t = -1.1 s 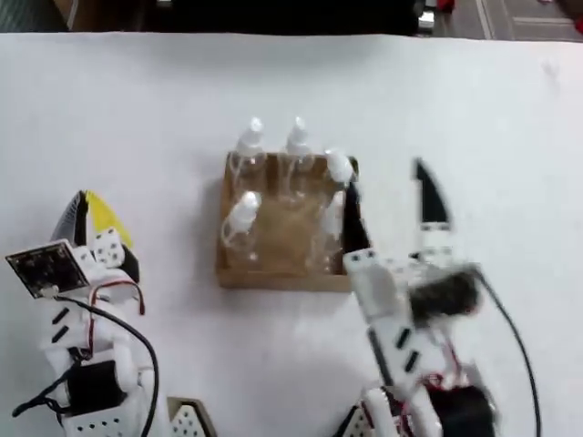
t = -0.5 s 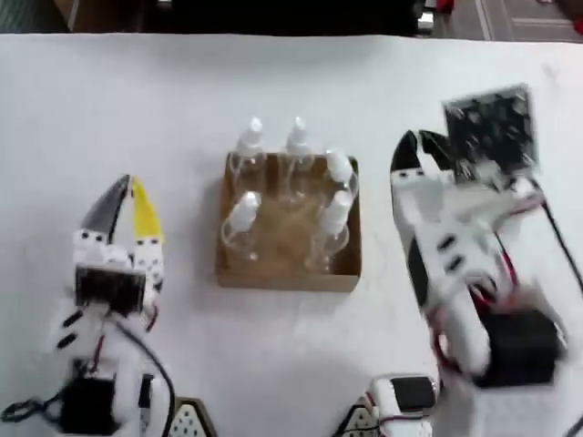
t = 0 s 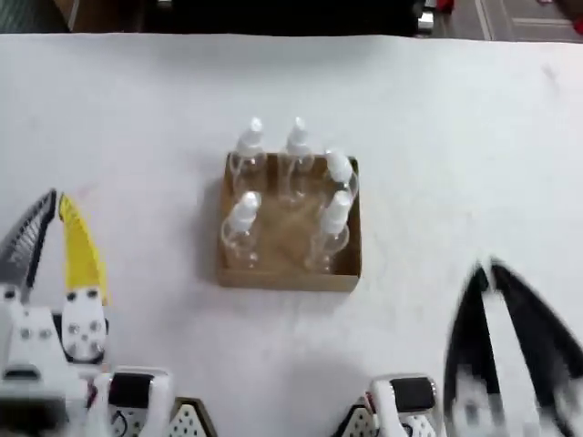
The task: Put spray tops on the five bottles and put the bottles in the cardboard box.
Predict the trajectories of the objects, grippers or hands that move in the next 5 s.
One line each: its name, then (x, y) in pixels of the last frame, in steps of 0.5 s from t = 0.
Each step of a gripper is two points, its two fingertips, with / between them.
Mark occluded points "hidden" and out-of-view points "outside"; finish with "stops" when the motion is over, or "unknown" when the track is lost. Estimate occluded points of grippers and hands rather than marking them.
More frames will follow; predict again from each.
left gripper: (55, 189)/(63, 193) (59, 229)/(66, 232) (80, 234)/(87, 236) (114, 215)/(120, 216) (133, 247)/(139, 248) (144, 273)/(150, 273) (154, 281)/(160, 283) (160, 284)/(167, 286) stops
right gripper: (479, 262)/(493, 259) (480, 368)/(496, 366) (473, 346)/(487, 345) (461, 239)/(470, 240) (445, 234)/(453, 236) (438, 275)/(445, 277) (431, 286)/(438, 288) stops

